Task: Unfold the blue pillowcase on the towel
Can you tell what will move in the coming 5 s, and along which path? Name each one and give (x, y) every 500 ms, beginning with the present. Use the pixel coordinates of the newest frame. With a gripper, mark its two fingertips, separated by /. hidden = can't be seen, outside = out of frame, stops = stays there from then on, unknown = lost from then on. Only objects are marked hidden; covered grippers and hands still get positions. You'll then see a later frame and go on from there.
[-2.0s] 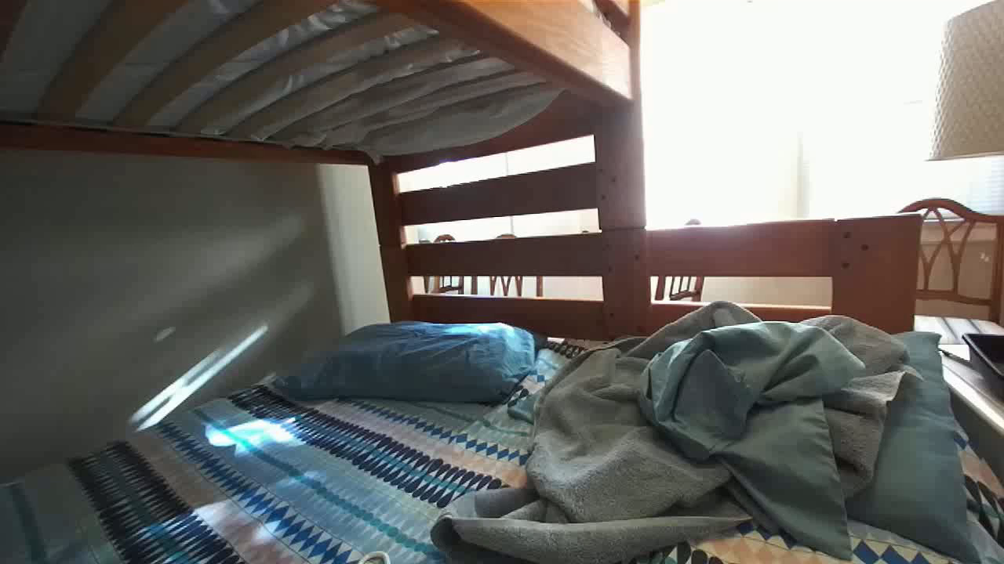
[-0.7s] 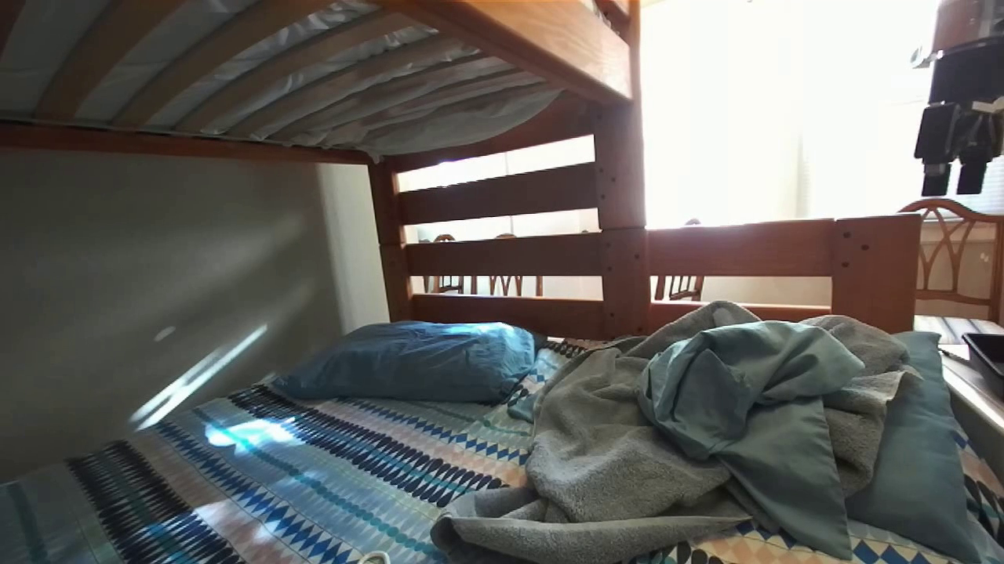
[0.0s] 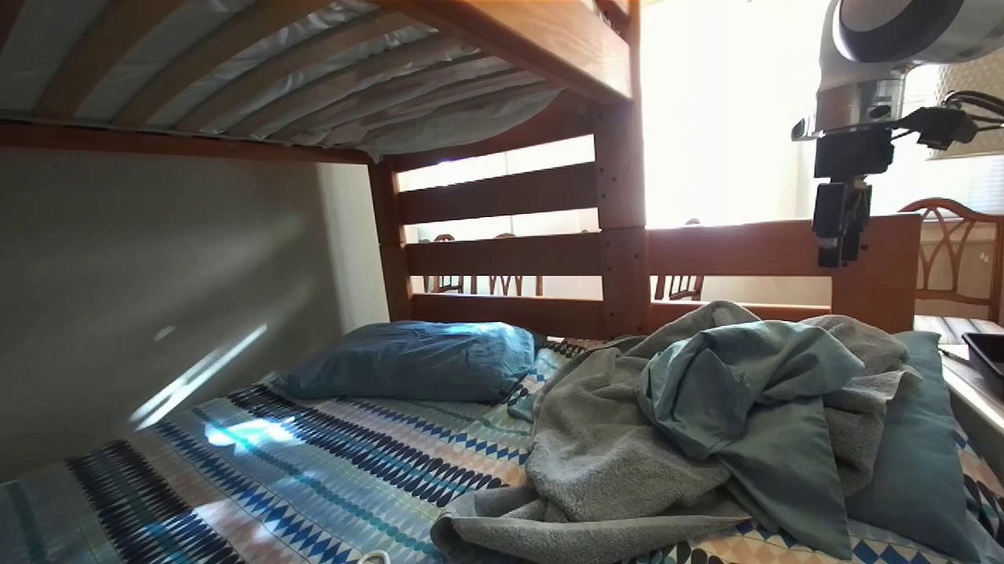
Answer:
blue pillowcase: (756, 410) (756, 410) (756, 410) (756, 410) (756, 410) (756, 410) (756, 410) (756, 409) (752, 384) (763, 358) (790, 332)
gripper: (848, 262)/(829, 269) (831, 278)/(818, 286) (831, 285)/(816, 293) (760, 321)/(744, 331) (732, 360)/(713, 371) (718, 372)/(704, 382) (716, 378)/(711, 381) (718, 366)/(718, 366) (712, 258)/(712, 259) (763, 176)/(762, 176) (809, 120)/(808, 120)

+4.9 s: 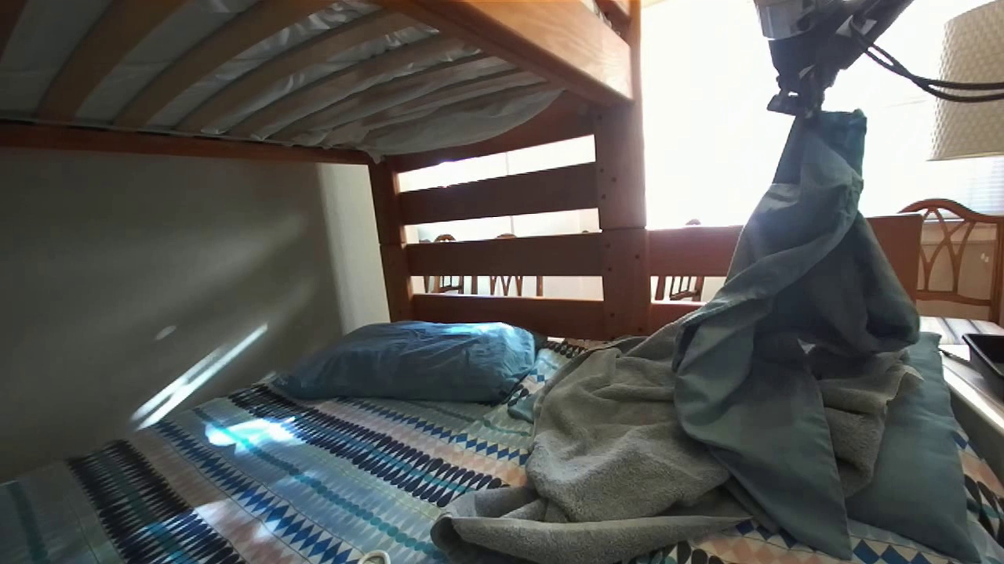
blue pillowcase: (794, 332) (765, 332) (753, 329) (787, 314) (782, 337) (800, 364) (829, 388) (832, 397) (831, 403) stops
gripper: (812, 122)/(811, 122) (751, 118)/(751, 119) (741, 109)/(740, 109) (806, 89)/(805, 90) (826, 136)/(825, 136) (877, 153)/(876, 153) (937, 138)/(920, 137) (908, 148)/(858, 144) (829, 240)/(781, 237) (810, 336)/(787, 339) (776, 339)/(770, 351)

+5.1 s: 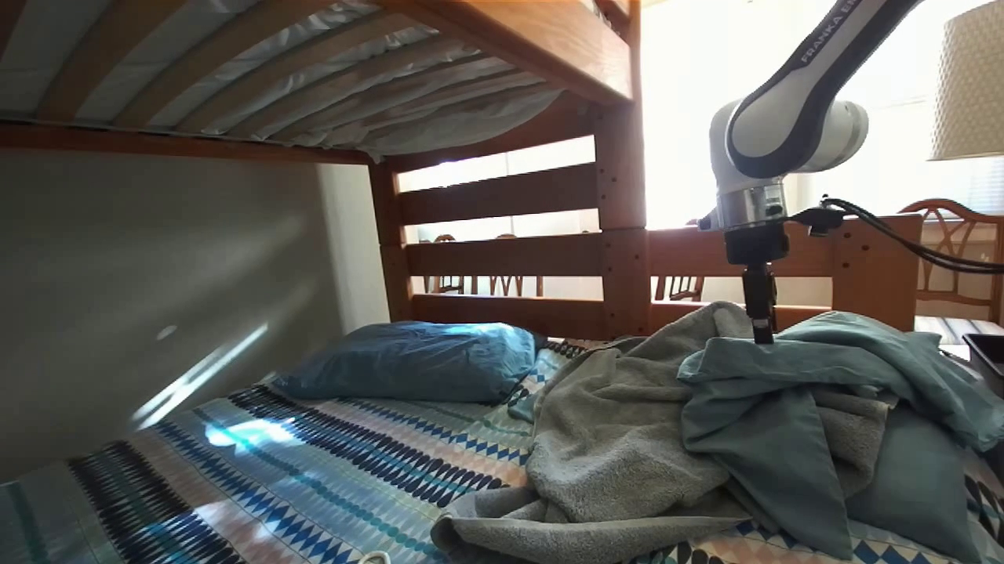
blue pillowcase: (830, 406) (830, 406) (830, 406) (827, 405) (811, 395) (785, 359) (759, 323) (745, 315) (754, 364) (763, 412) (760, 419)
gripper: (769, 331)/(764, 344) (737, 312)/(737, 327) (735, 342)/(736, 355) (733, 349)/(733, 354) (711, 302)/(711, 302) (696, 180)/(696, 180) (717, 65)/(716, 66) (731, 138)/(731, 138) (723, 260)/(723, 261) (682, 346)/(682, 346) (654, 385)/(662, 389)

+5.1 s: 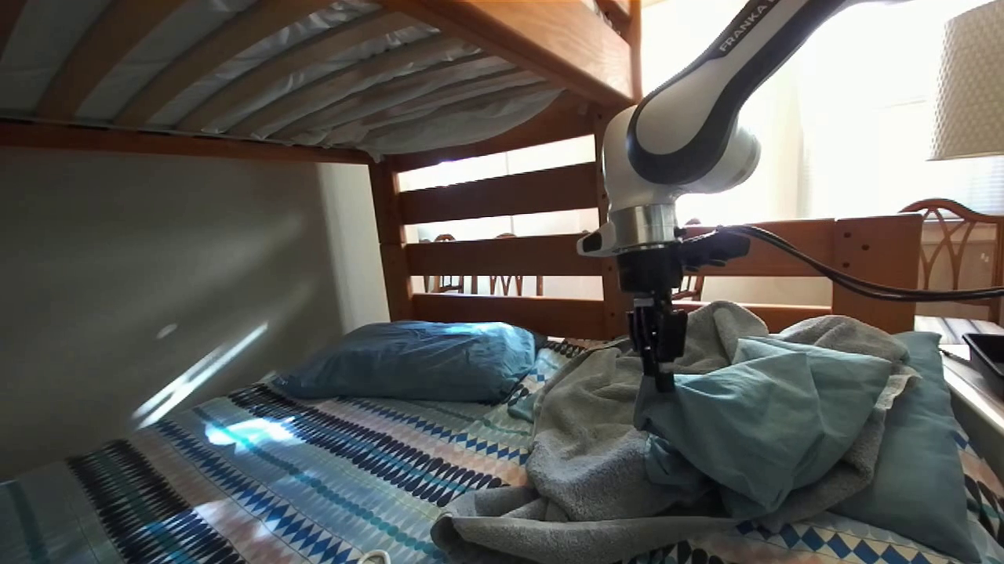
blue pillowcase: (759, 420) (770, 442) (767, 448) (767, 448) (767, 449) (769, 434) (771, 409) (773, 384) (824, 366) (844, 392) (844, 421)
gripper: (654, 387)/(664, 392) (668, 348)/(685, 357) (741, 308)/(741, 319) (801, 327)/(787, 338) (816, 354)/(805, 361) (814, 364)/(813, 364) (799, 320)/(798, 320) (801, 200)/(800, 201) (865, 129)/(863, 130) (898, 149)/(860, 162) (832, 206)/(790, 222)

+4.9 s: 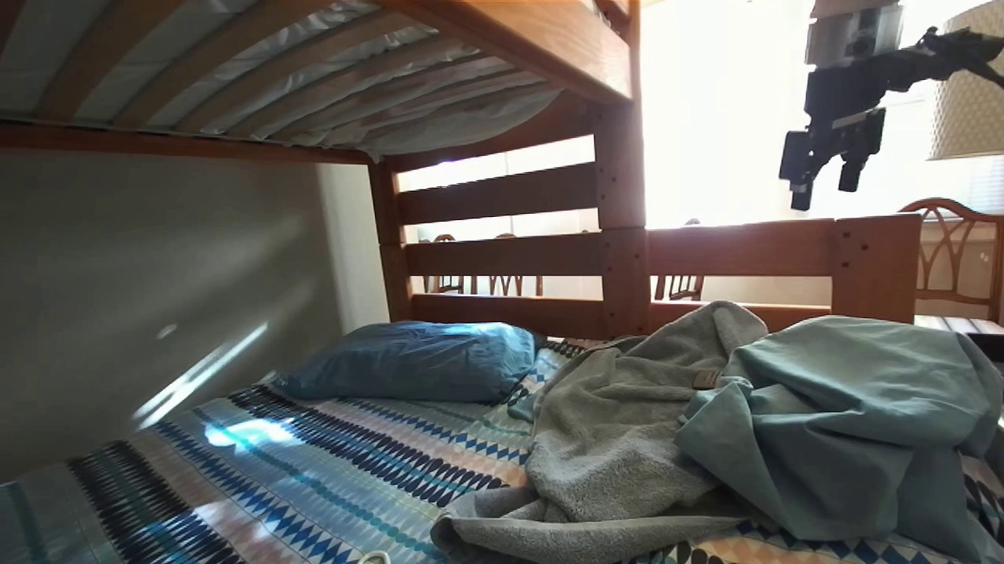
blue pillowcase: (844, 421) (844, 421) (844, 421) (844, 421) (844, 422) (844, 422) (839, 420) (802, 399) (766, 378) (766, 417) (766, 425)
gripper: (843, 195)/(799, 211) (770, 293)/(744, 303) (744, 347)/(726, 352) (727, 373)/(697, 373) (742, 379)/(705, 377) (743, 395)/(721, 394) (724, 394)/(723, 394) (642, 326)/(642, 326) (576, 265)/(576, 265) (577, 273)/(575, 278) (664, 279)/(657, 289)

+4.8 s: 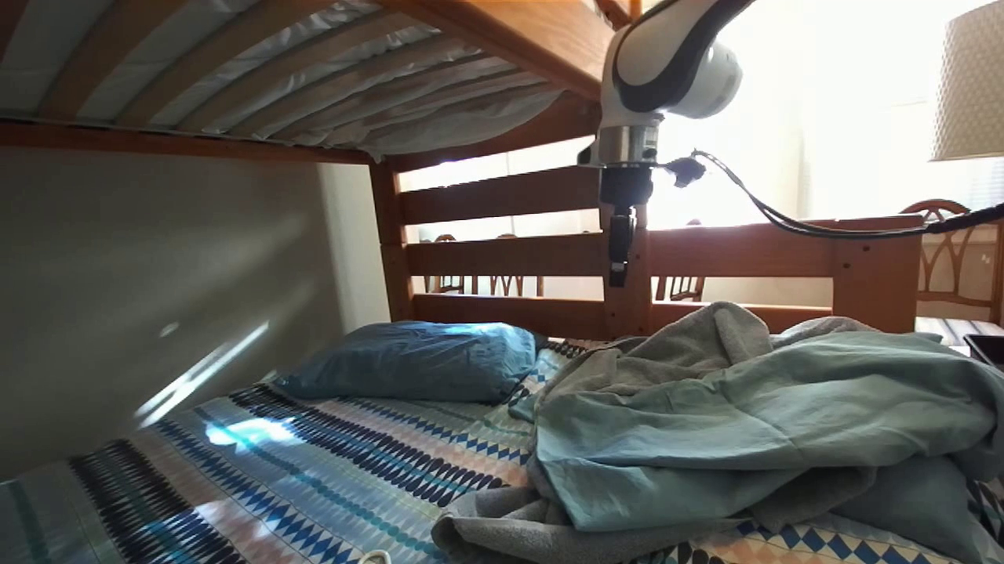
gripper: (620, 278)/(617, 287) (729, 288)/(716, 298) (824, 322)/(806, 330) (858, 326)/(851, 336) (831, 309)/(834, 322) (822, 314)/(827, 326) (816, 330)/(826, 342) (814, 324)/(823, 336) (814, 324)/(823, 336) (813, 329)/(820, 342) (811, 343)/(815, 351)

